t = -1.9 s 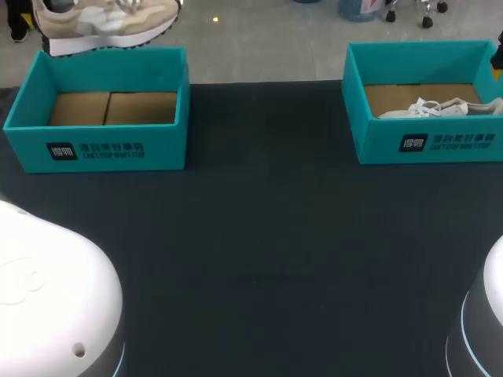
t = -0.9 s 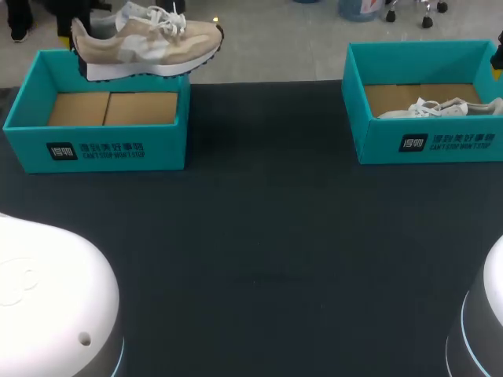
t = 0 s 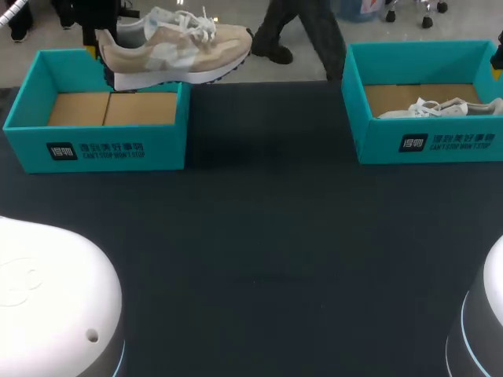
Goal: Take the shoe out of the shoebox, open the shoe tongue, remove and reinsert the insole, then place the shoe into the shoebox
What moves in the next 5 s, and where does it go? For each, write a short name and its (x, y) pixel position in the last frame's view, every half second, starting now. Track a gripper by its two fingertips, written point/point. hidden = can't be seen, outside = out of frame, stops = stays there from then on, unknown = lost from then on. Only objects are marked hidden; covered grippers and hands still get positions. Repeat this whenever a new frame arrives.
beige and white sneaker: (173, 50) (207, 64) (253, 87) (280, 119) (286, 158) (282, 200) (275, 232) (275, 243) stops
black insole with white logo: hidden hidden hidden hidden (283, 164) (280, 205) (273, 235) (274, 246) stops
left gripper: (95, 60)/(105, 58) (126, 74)/(135, 73) (168, 98)/(177, 96) (190, 130)/(200, 128) (195, 166)/(206, 165) (197, 205)/(208, 203) (197, 235)/(208, 233) (199, 247)/(211, 244) (188, 237)/(226, 228) (178, 231)/(221, 210) (176, 234)/(208, 200)

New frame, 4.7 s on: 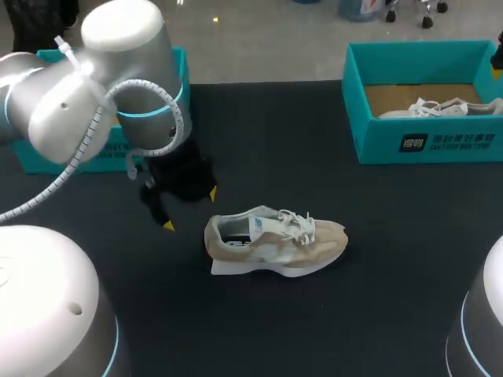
left gripper: (174, 230)/(213, 202) (177, 236)/(204, 199) (176, 240)/(190, 199) (177, 242)/(184, 200) (183, 247)/(186, 207) (191, 252)/(193, 213) (203, 255)/(205, 217) (215, 258)/(215, 220) (226, 259)/(225, 221) (228, 259)/(228, 225) (228, 259)/(228, 225)
right gripper: (497, 80)/(501, 86) (497, 80)/(501, 86) (497, 80)/(501, 86) (497, 80)/(501, 86) (497, 80)/(501, 86) (497, 80)/(501, 86) (497, 80)/(501, 86) (497, 80)/(501, 86) (497, 80)/(501, 86) (497, 80)/(501, 86) (487, 76)/(501, 81)

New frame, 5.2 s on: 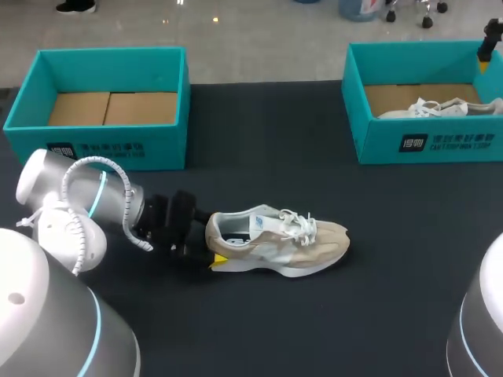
right gripper: (483, 74)/(501, 79) (448, 82)/(495, 86) (432, 95)/(482, 99) (419, 109)/(469, 113) (397, 132)/(448, 136) (369, 162)/(422, 165) (347, 177)/(400, 179) (312, 195)/(365, 196) (277, 214)/(329, 212) (264, 219)/(315, 217) (242, 227)/(291, 221)

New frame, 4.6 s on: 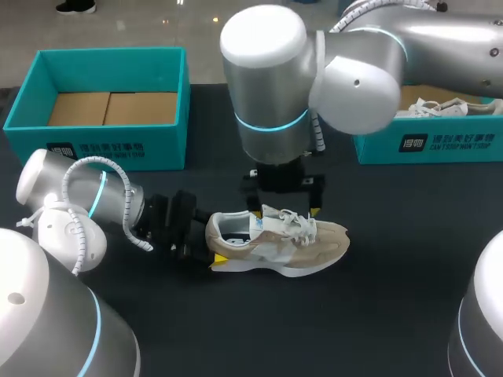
right gripper: (262, 220)/(312, 218) (237, 229)/(285, 221) (245, 230)/(282, 223) (261, 224)/(287, 221) (280, 225)/(301, 222) (303, 229)/(317, 227) (327, 232)/(333, 232) (311, 225)/(336, 227) (285, 215)/(336, 219) (261, 212)/(312, 202) (257, 217)/(294, 199)

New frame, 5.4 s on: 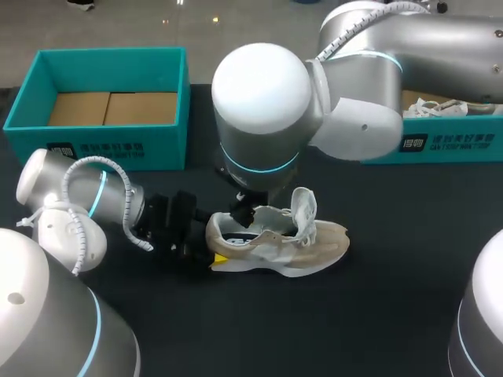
right gripper: (255, 221)/(279, 196) (248, 229)/(262, 200) (251, 235)/(257, 209) (250, 243)/(253, 220) (250, 245)/(253, 223) (256, 250)/(257, 226) (256, 253)/(257, 229) (256, 254)/(257, 231) (257, 255)/(258, 234) stops

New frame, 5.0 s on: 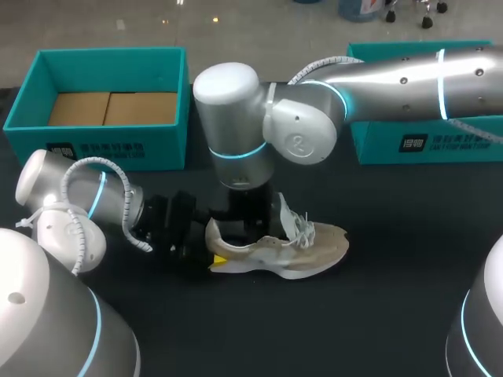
black insole with white logo: (276, 247) (276, 247) (275, 244) (274, 241) (272, 237) (265, 235) (264, 235) (263, 235) (258, 231) (249, 213) (244, 196)
right gripper: (260, 253)/(259, 235) (260, 251)/(259, 237) (261, 245)/(259, 233) (261, 239)/(259, 229) (260, 232)/(258, 225) (254, 225)/(252, 218) (257, 227)/(254, 212) (250, 228)/(248, 216) (245, 222)/(245, 214) (239, 198)/(241, 190) (237, 177)/(241, 168)

